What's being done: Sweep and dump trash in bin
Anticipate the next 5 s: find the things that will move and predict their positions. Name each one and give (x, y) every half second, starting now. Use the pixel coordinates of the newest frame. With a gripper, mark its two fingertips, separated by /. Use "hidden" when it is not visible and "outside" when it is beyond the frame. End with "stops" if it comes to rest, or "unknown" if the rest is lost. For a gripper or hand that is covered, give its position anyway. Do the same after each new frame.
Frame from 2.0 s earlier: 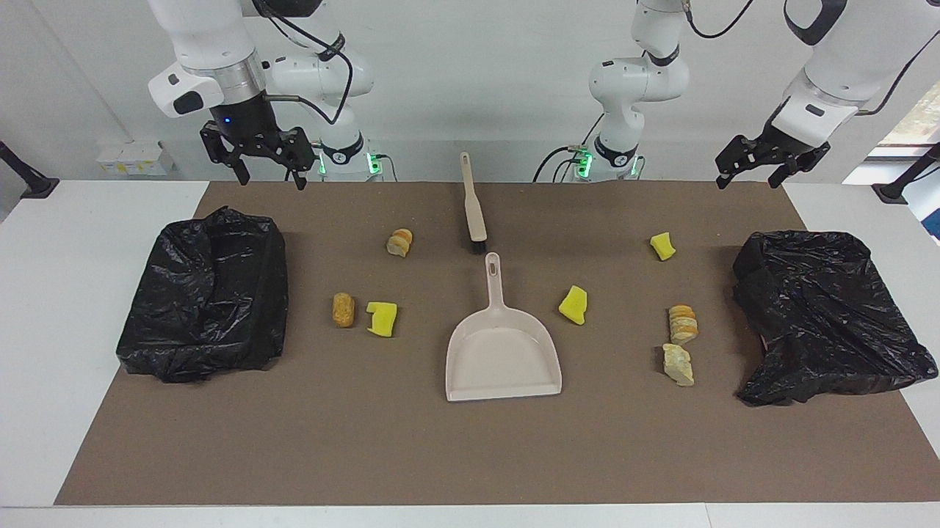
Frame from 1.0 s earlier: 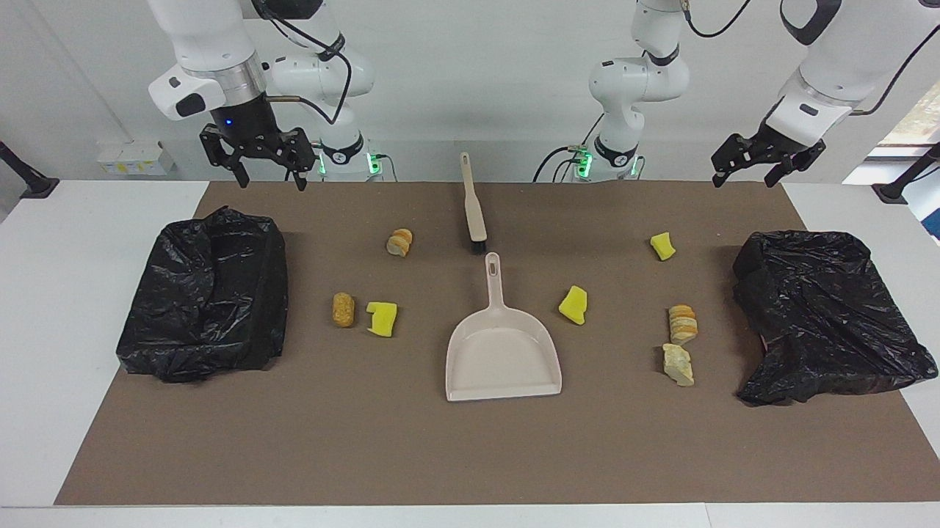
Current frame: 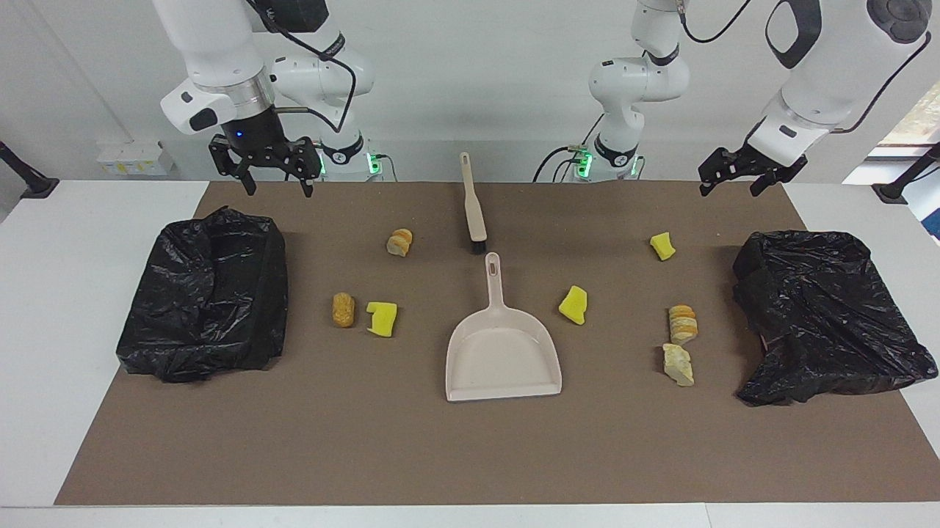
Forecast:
beige dustpan: (502, 346) (502, 346) (502, 346) (502, 346) (502, 346) (502, 346) (502, 346) (502, 346) (502, 346) (497, 342) (479, 325)
beige hand brush: (473, 207) (473, 207) (473, 207) (473, 207) (473, 207) (473, 207) (473, 207) hidden hidden (528, 210) (595, 223)
robot's left gripper: (707, 191)/(754, 191) (658, 207)/(701, 211) (580, 207)/(619, 218) (512, 196)/(549, 203) (463, 180)/(497, 185) (450, 190)/(483, 193) (452, 186)/(485, 188) (461, 188)/(477, 189) (476, 184)/(485, 184) (511, 181)/(520, 180) (575, 194)/(584, 191)
robot's right gripper: (254, 192)/(307, 194) (254, 194)/(307, 196) (267, 204)/(320, 204) (352, 248)/(403, 246) (434, 268)/(481, 266) (481, 285)/(524, 283) (475, 287)/(515, 286) (479, 284)/(502, 283) (482, 283)/(495, 282) (437, 289)/(449, 282) (411, 301)/(416, 290)

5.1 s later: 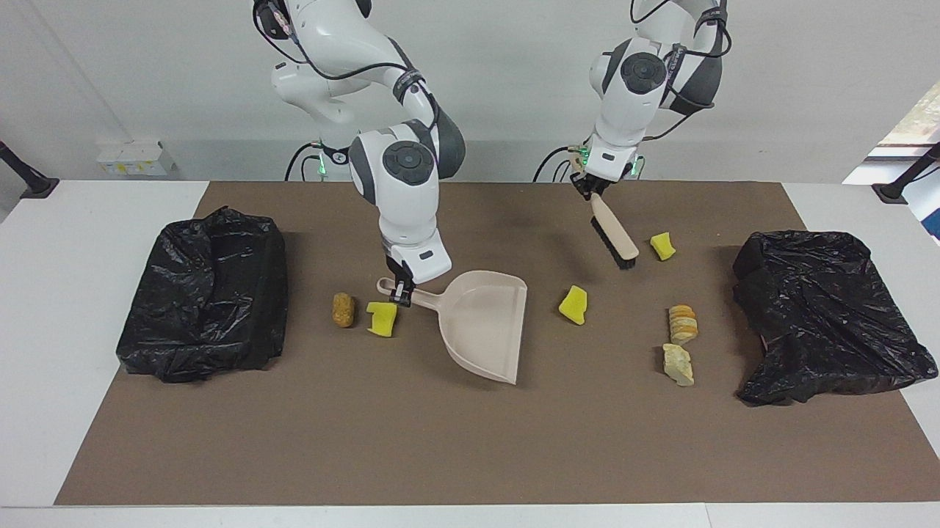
beige dustpan: (476, 321) (482, 327) (500, 322) (501, 321) (501, 321) (500, 321) (500, 321) stops
beige hand brush: (608, 226) (677, 223) (672, 220) (646, 242) (603, 266) (571, 269) (568, 270) (625, 278) (702, 303) (702, 324) (653, 327)
small yellow-green sponge piece: (662, 245) (662, 245) (660, 246) (638, 259) (593, 284) (544, 288) (512, 293) (497, 294) stops
yellow sponge wedge: (573, 304) (573, 304) (573, 304) (573, 304) (569, 305) (539, 312) (506, 313) (491, 314) stops
striped bread piece: (681, 323) (681, 323) (681, 323) (681, 323) (681, 323) (681, 323) (681, 323) hidden (681, 323) (667, 319) (642, 313)
pale pastry scrap: (677, 364) (677, 364) (677, 364) (677, 364) (677, 364) (677, 364) (677, 364) (677, 364) (677, 364) (664, 363) (632, 358)
robot's left gripper: (586, 198)/(596, 194) (648, 203)/(657, 198) (651, 201)/(659, 196) (623, 225)/(632, 221) (585, 247)/(595, 244) (528, 243)/(538, 244) (520, 243)/(530, 245) (610, 249)/(621, 249) (705, 269)/(717, 268) (707, 301)/(720, 302) (648, 301)/(659, 302)
robot's right gripper: (405, 305)/(409, 293) (412, 329)/(412, 316) (435, 329)/(433, 316) (434, 330)/(433, 318) (434, 330)/(432, 317) (433, 330)/(431, 317) (432, 330)/(431, 318) (432, 330)/(431, 317) (429, 325)/(430, 313) stops

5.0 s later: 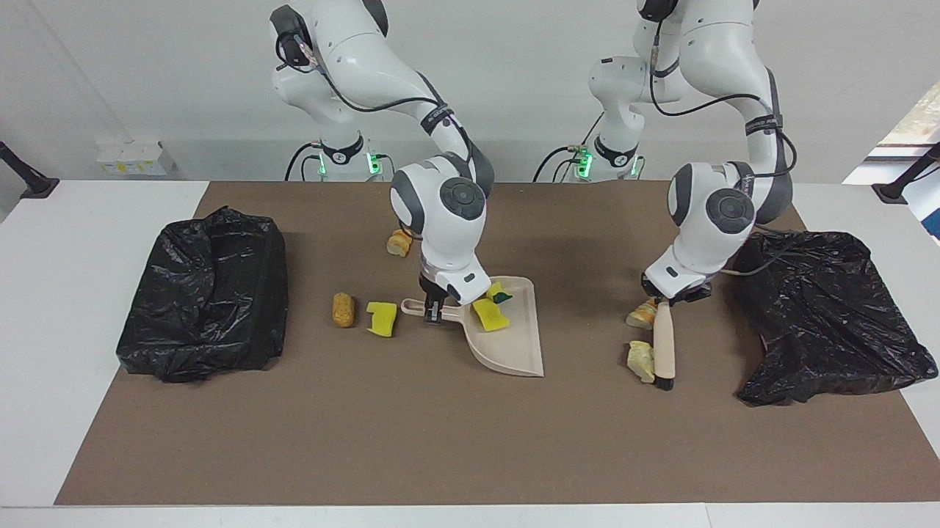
beige dustpan: (493, 324) (493, 324) (493, 324) (493, 324) (493, 324) (493, 324) (492, 326) (492, 326) (487, 330) (468, 333) (367, 323)
beige hand brush: (662, 330) (557, 299) (533, 277) (603, 262) (634, 258) (614, 271) (569, 271) (530, 265) (537, 257) (567, 243) (538, 230)
small yellow-green sponge piece: (498, 293) (498, 293) (498, 293) (498, 293) (498, 293) (498, 294) (499, 295) (495, 296) (488, 300) (475, 304) (379, 292)
yellow sponge wedge: (489, 315) (489, 315) (479, 317) (479, 317) (479, 317) (479, 317) (478, 318) (479, 325) (475, 332) (456, 335) (353, 325)
striped bread piece: (643, 314) (627, 305) (627, 305) (627, 305) (626, 307) (615, 322) (560, 325) (518, 328) (503, 337) (485, 342) (387, 330)
pale pastry scrap: (642, 361) (537, 333) (508, 321) (511, 326) (511, 326) (511, 326) (509, 328) (504, 344) (495, 362) (472, 369) (367, 362)
robot's left gripper: (657, 302)/(668, 303) (553, 275)/(563, 277) (524, 254)/(534, 255) (587, 237)/(597, 235) (612, 237)/(621, 233) (591, 251)/(600, 248) (568, 252)/(578, 253) (521, 246)/(530, 249) (541, 242)/(551, 245) (565, 215)/(575, 217) (525, 205)/(535, 205)
robot's right gripper: (429, 321)/(430, 309) (428, 321)/(430, 309) (428, 321)/(430, 309) (428, 321)/(429, 309) (428, 321)/(429, 309) (428, 321)/(429, 309) (428, 320)/(429, 308) (428, 320)/(429, 308) (422, 322)/(424, 310) (398, 322)/(402, 309) (284, 312)/(290, 299)

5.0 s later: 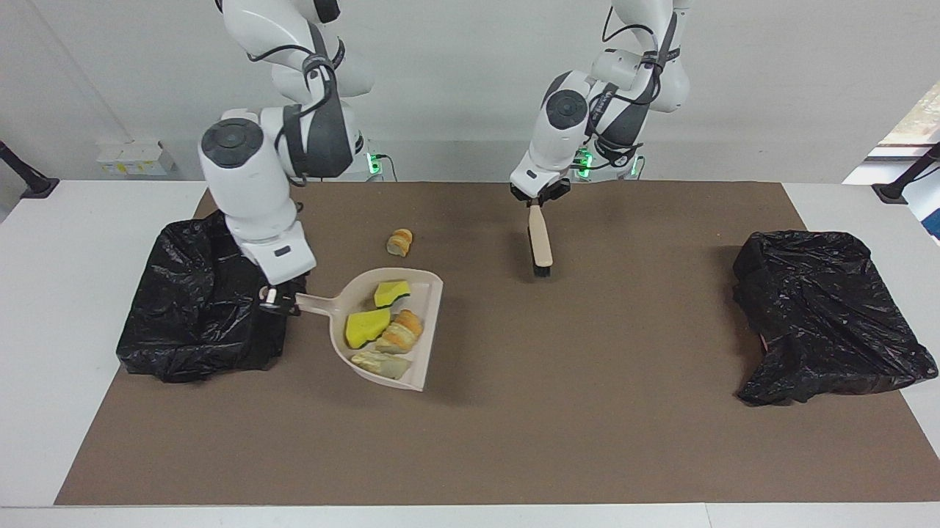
beige dustpan: (379, 324) (250, 308) (175, 277) (170, 264) (138, 240) (141, 222) (197, 237) (334, 284) (425, 343) (492, 383) (526, 391)
beige hand brush: (539, 230) (524, 226) (518, 226) (517, 226) (517, 226) (517, 226) (517, 226) (517, 226) (517, 226) hidden hidden
small yellow-green sponge piece: (391, 293) (269, 276) (194, 249) (206, 244) (228, 248) (233, 236) hidden (233, 236) stops
yellow sponge wedge: (366, 327) (236, 308) (159, 276) (176, 270) (184, 263) (202, 268) (186, 280) stops
striped bread piece: (399, 331) (268, 315) (194, 286) (214, 279) (235, 271) stops
pale pastry scrap: (380, 364) (242, 346) (167, 313) (198, 304) (214, 299) (210, 332) stops
robot's left gripper: (530, 206)/(540, 205) (513, 205)/(523, 204) (505, 204)/(536, 201) (534, 204)/(571, 203) (596, 214)/(636, 217) (671, 231)/(712, 232) (707, 217)/(752, 216) (717, 205)/(765, 205) (702, 206)/(750, 208) stops
robot's right gripper: (297, 314)/(303, 300) (156, 290)/(166, 277) (69, 251)/(79, 238) (83, 250)/(86, 235) (39, 211)/(41, 195) (54, 192)/(56, 175) (109, 196)/(114, 181) (259, 235)/(268, 225) (384, 280)/(397, 274) (466, 313)/(481, 312) (510, 313)/(524, 312)

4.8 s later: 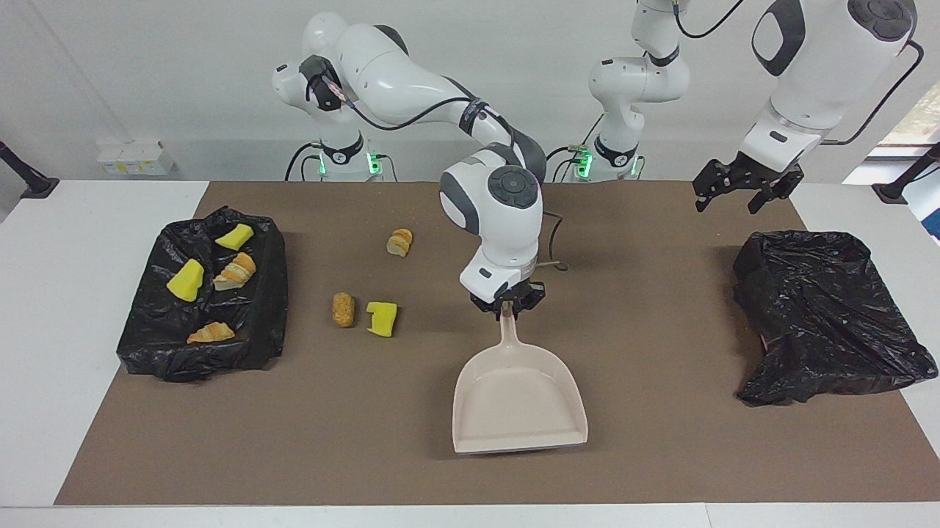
beige dustpan: (519, 393) (538, 389) (536, 390) (536, 390) (536, 390) (536, 390) (536, 390) (537, 391) (527, 396) (539, 403) (546, 403)
beige hand brush: hidden hidden hidden hidden (517, 226) (517, 226) (517, 226) (492, 222) (432, 215) (402, 214) (407, 220)
robot's left gripper: (702, 208)/(751, 209) (702, 208)/(751, 209) (703, 208)/(751, 209) (703, 208)/(751, 209) (701, 206)/(750, 208) (637, 243)/(684, 250) (560, 280)/(603, 290) (493, 297)/(533, 300) (509, 315)/(524, 315) (528, 317)/(544, 318) (534, 322)/(551, 323)
robot's right gripper: (499, 317)/(514, 317) (517, 319)/(532, 318) (499, 314)/(540, 313) (485, 233)/(529, 231) (498, 202)/(536, 200) (503, 200)/(530, 199) (512, 194)/(521, 194) (501, 193)/(510, 194) (446, 178)/(455, 181) (411, 175)/(419, 180) (420, 182)/(427, 187)

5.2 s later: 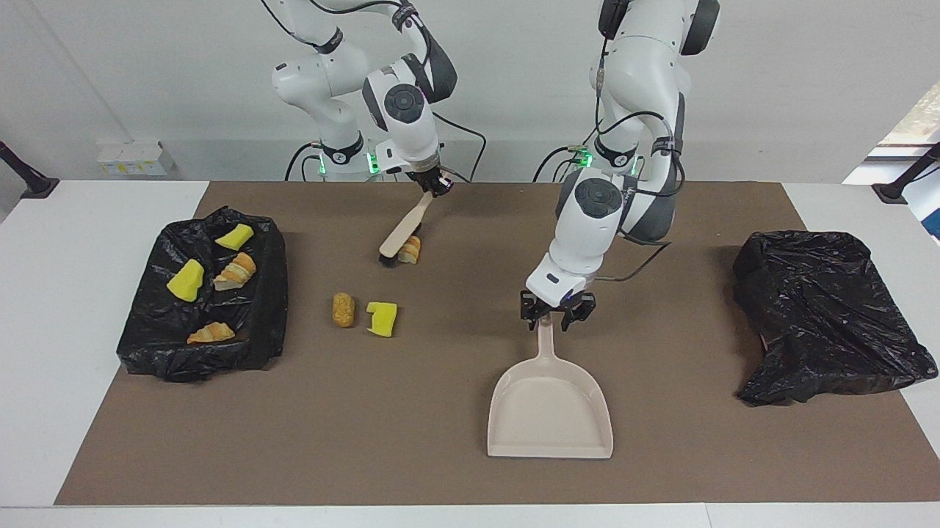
beige dustpan: (549, 403) (554, 405) (554, 380) (570, 358) (565, 327) (523, 293) (496, 282) (495, 283) (499, 285) (506, 288) (510, 289)
beige hand brush: (410, 223) (420, 259) (372, 264) (329, 277) (341, 281) (398, 282) (442, 276) (475, 269) (433, 294) (440, 313) (455, 293)
small striped bread end: (408, 249) (430, 273) (427, 273) (427, 273) (428, 272) (429, 271) (432, 271) (435, 270) (435, 270) hidden (435, 270)
brown nugget: (342, 309) (342, 309) (342, 309) (342, 309) (365, 306) (422, 296) (461, 293) (501, 285) (506, 286) (512, 288) (517, 287)
notched yellow sponge piece: (382, 318) (382, 320) (383, 323) (383, 323) (396, 327) (428, 339) (453, 346) (457, 345) (459, 346) (466, 340) (505, 315)
robot's left gripper: (533, 328)/(563, 328) (543, 338)/(557, 339) (553, 314)/(568, 316) (608, 295)/(622, 303) (621, 277)/(632, 287) (574, 259)/(581, 270) (548, 256)/(553, 267) (548, 258)/(552, 268) (553, 261)/(558, 271) (565, 261)/(570, 272) (562, 259)/(568, 270)
robot's right gripper: (428, 192)/(436, 196) (439, 222)/(447, 226) (394, 222)/(404, 226) (328, 236)/(339, 239) (337, 243)/(347, 243) (393, 244)/(403, 243) (432, 243)/(442, 241) (462, 232)/(471, 230) (413, 263)/(424, 262) (413, 302)/(424, 300) (442, 243)/(452, 241)

